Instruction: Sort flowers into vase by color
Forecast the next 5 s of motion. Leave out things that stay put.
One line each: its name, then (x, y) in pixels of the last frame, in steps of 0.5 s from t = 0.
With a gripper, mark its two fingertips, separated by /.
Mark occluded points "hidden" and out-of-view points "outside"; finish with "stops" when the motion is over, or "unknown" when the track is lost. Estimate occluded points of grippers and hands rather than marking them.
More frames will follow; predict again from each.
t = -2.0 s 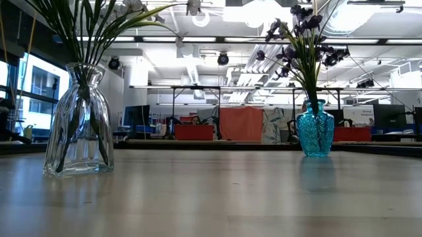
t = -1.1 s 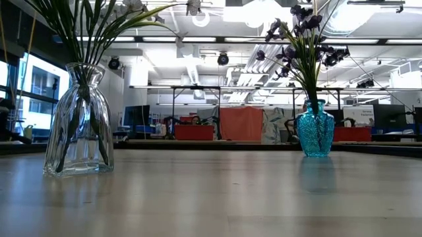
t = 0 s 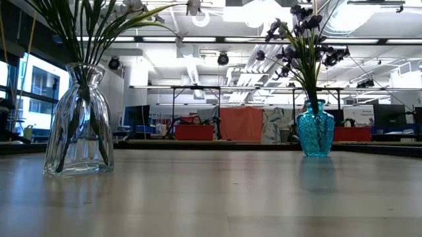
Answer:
robot's left gripper: outside outside outside outside outside outside outside outside (100, 27)/(100, 27) (110, 51)/(110, 51) (110, 51)/(110, 51)
robot's right gripper: outside outside outside outside outside outside outside outside outside outside (341, 16)/(341, 16)

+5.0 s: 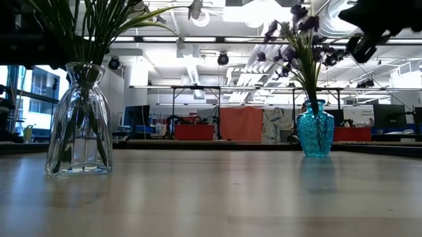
robot's left gripper: (110, 51)/(110, 51) (110, 51)/(110, 51) (110, 51)/(110, 51) (110, 51)/(110, 51) (110, 51)/(110, 51) (109, 50)/(109, 50) (109, 51)/(109, 51) (105, 54)/(105, 54) (100, 52)/(100, 52) stops
robot's right gripper: (341, 16)/(341, 16) (344, 26)/(344, 26) (348, 28)/(348, 28) (342, 54)/(342, 54) (337, 63)/(337, 63) (339, 48)/(339, 48) (339, 51)/(339, 51) stops

